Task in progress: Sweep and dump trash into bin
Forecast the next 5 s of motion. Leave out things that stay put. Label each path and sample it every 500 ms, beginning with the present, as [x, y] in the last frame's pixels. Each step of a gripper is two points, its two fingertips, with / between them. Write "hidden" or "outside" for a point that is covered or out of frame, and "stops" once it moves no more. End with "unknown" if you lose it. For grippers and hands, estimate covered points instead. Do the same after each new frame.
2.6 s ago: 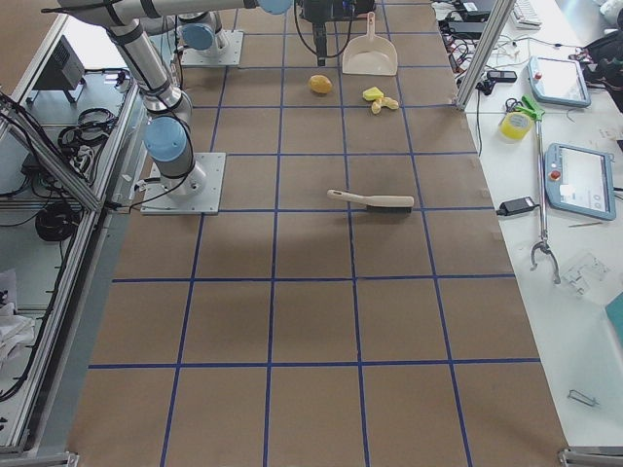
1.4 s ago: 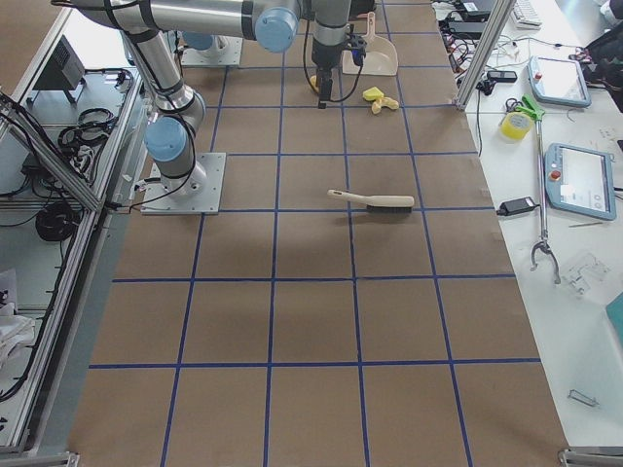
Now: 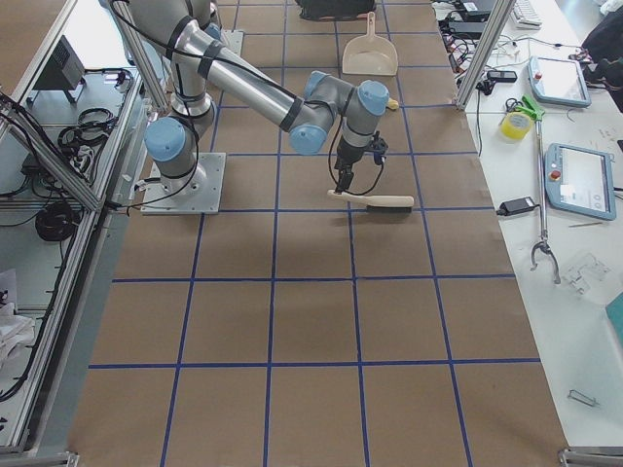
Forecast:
beige hand brush with black bristles: [376, 201] [376, 201] [376, 201] [376, 201] [376, 201] [375, 195] [374, 169] [372, 138] [370, 114] [368, 107] [367, 99]
robot's left gripper: outside outside outside outside [352, 10]/[372, 8] [357, 21]/[376, 20] [361, 27]/[380, 25] [361, 30]/[380, 29] [362, 31]/[378, 30] [368, 30]/[375, 30] [369, 30]/[376, 30]
robot's right gripper: [337, 170]/[337, 191] [335, 180]/[335, 201] [338, 186]/[338, 207] [337, 188]/[337, 207] [336, 195]/[336, 201] [335, 189]/[335, 195] [336, 160]/[337, 165] [332, 126]/[333, 130] [337, 108]/[337, 112] [334, 102]/[335, 106] [334, 94]/[334, 98]

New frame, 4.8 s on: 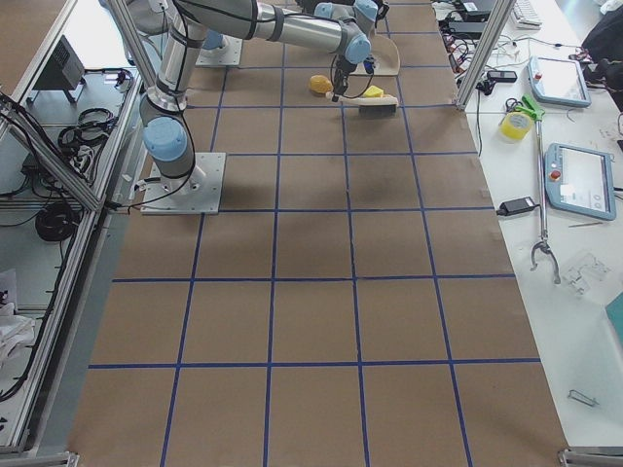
beige hand brush with black bristles: [367, 102] [366, 94] [366, 86] [365, 78] [365, 70] [365, 65] [365, 60] [366, 55] [369, 51] [373, 47] [376, 44]
yellow and green sponge piece: [373, 92] [369, 84] [368, 79] [367, 74] [366, 69] [365, 67] [365, 66] [364, 65] [366, 62] [368, 60] [372, 59]
pale croissant-shaped scrap: [383, 101] [381, 92] [381, 85] [381, 78] [381, 71] [381, 69] stops
robot's right gripper: [334, 97]/[334, 101] [332, 89]/[333, 93] [331, 80]/[331, 83] [330, 71]/[330, 75] [330, 65]/[330, 69] [331, 59]/[330, 63] [332, 54]/[331, 58] [334, 46]/[333, 51] [335, 41]/[334, 45] [339, 36]/[338, 41] [341, 33]/[339, 38]

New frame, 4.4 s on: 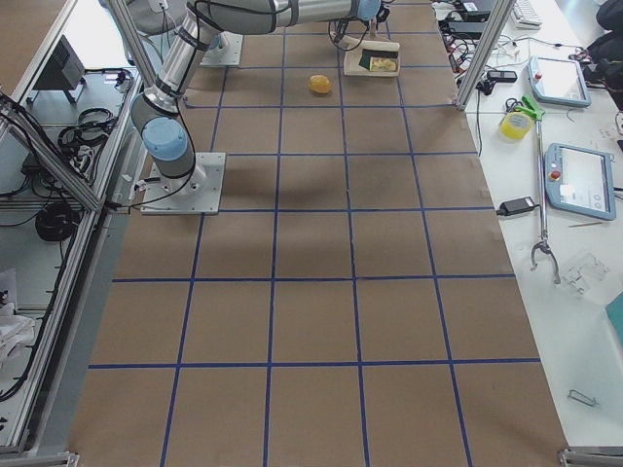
beige hand brush with black bristles: [372, 48] [375, 45] [376, 42] [375, 43] [375, 51] [374, 56] [369, 63] [358, 71] [348, 79] [327, 85] [315, 90]
beige dustpan: [372, 54] [372, 54] [371, 54] [371, 54] [371, 54] [370, 54] [367, 53] [360, 52] [354, 52] [338, 52] [332, 51]
yellow and green sponge piece: [367, 60] [371, 60] [371, 57] [369, 54] [369, 57] [368, 57] [364, 58] [356, 58] [347, 58] [332, 60] [327, 58]
pale croissant-shaped scrap: [384, 65] [384, 65] [383, 65] [383, 65] [383, 65] [383, 66] [379, 66] [371, 65] [364, 64] [348, 66] [344, 64]
robot's left gripper: [370, 31]/[377, 31] [369, 31]/[377, 31] [369, 32]/[376, 32] [369, 32]/[376, 32] [369, 32]/[376, 31] [369, 32]/[376, 31] [367, 32]/[374, 32] [366, 28]/[373, 28] [352, 28]/[359, 28] [335, 30]/[342, 31] [325, 26]/[332, 27]
robot's right gripper: [338, 38]/[337, 42] [341, 34]/[339, 39] [340, 29]/[338, 34] [339, 30]/[338, 36] [341, 51]/[341, 56] [343, 62]/[344, 67] [346, 67]/[348, 72] [339, 75]/[341, 80] [317, 84]/[320, 89] [290, 83]/[291, 88] [270, 84]/[270, 88]

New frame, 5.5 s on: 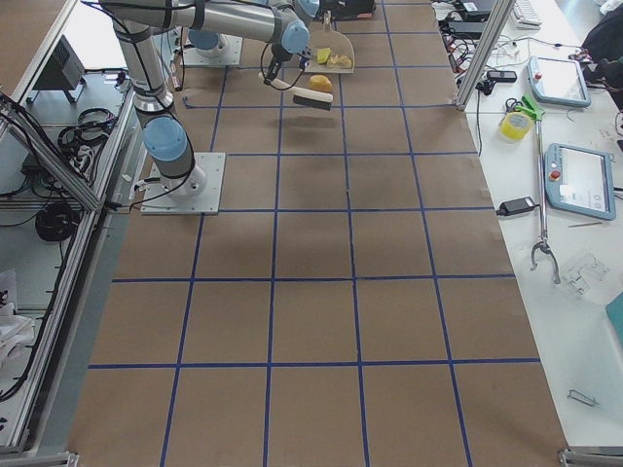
beige hand brush with black bristles: [303, 94] [311, 83] [320, 71] [328, 60] [334, 71] [341, 84] [347, 96] [362, 127] [377, 160] [387, 186] [383, 189]
beige dustpan: [327, 51] [328, 51] [329, 52] [330, 53] [338, 47] [346, 42] [354, 37] hidden hidden hidden hidden
pale croissant-shaped scrap: [340, 61] [340, 60] [341, 58] [342, 56] [349, 53] [356, 49] [363, 46] hidden hidden hidden hidden
orange potato-like lump: [320, 85] [325, 75] [330, 66] [335, 57] [342, 51] [348, 46] [355, 41] hidden hidden hidden hidden
robot's left gripper: [324, 25]/[331, 25] [324, 29]/[331, 29] [325, 29]/[332, 29] [326, 29]/[333, 28] [326, 28]/[333, 28] [329, 31]/[336, 31] [339, 19]/[346, 19] outside outside outside outside
robot's right gripper: [268, 78]/[266, 82] [274, 71]/[272, 75] [286, 60]/[285, 64] [295, 52]/[295, 56] [296, 58]/[296, 62] [300, 63]/[301, 66] [310, 88]/[311, 92] [329, 129]/[330, 134] [347, 164]/[348, 170] [346, 182]/[346, 189] [338, 190]/[339, 196]

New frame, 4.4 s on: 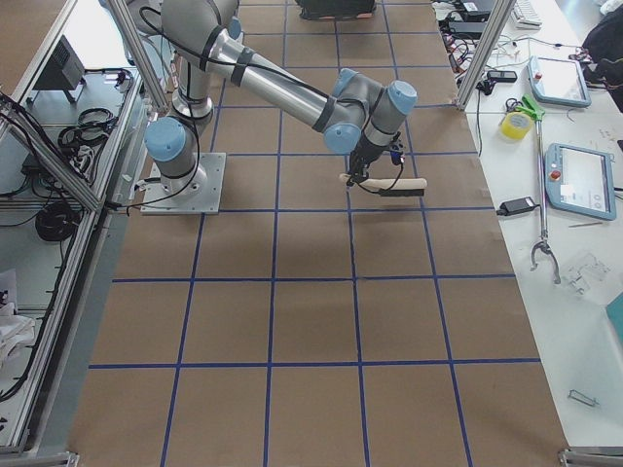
beige hand brush with black bristles: [388, 185] [384, 188] [380, 192] [376, 196] stops
robot's right gripper: [347, 179]/[348, 185] [339, 189]/[340, 195] [337, 190]/[338, 196] [335, 191]/[336, 197] [335, 192]/[336, 199] [335, 193]/[336, 199] [336, 193]/[337, 200] [338, 185]/[340, 205] [351, 169]/[353, 190] [346, 111]/[349, 133] [336, 64]/[336, 82]

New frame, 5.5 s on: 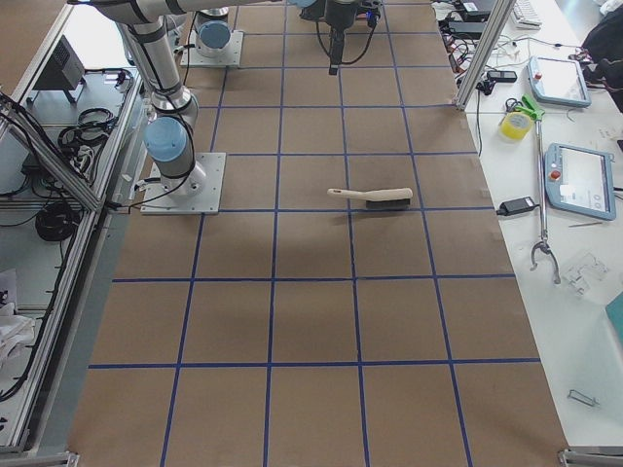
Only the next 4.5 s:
beige dustpan: hidden [369, 10] [371, 26] [373, 43] [373, 48] [373, 53] stops
robot's left gripper: outside outside [371, 8]/[378, 8] [371, 22]/[378, 22] [371, 29]/[378, 29] [371, 31]/[378, 31] stops

